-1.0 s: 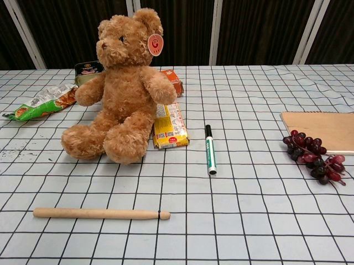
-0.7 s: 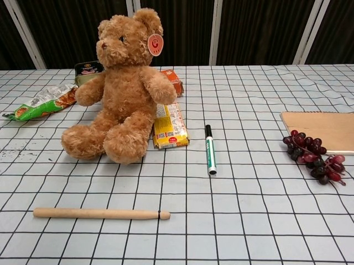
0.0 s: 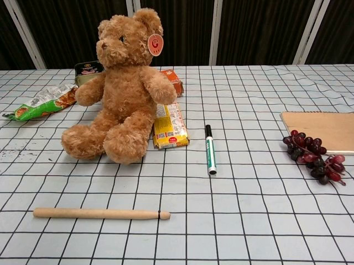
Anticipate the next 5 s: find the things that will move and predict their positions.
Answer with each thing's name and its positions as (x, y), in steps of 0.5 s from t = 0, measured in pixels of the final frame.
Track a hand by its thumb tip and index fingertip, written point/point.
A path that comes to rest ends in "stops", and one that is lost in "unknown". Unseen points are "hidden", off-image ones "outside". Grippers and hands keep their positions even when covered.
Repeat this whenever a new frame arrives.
five-fingered robot hand: outside outside outside (58, 92)/(58, 82) (87, 89)/(87, 82) (93, 88)/(91, 81) (93, 86)/(88, 79) (88, 83)/(84, 78) (89, 87)/(84, 81) (91, 86)/(88, 79) (94, 77)/(94, 69)

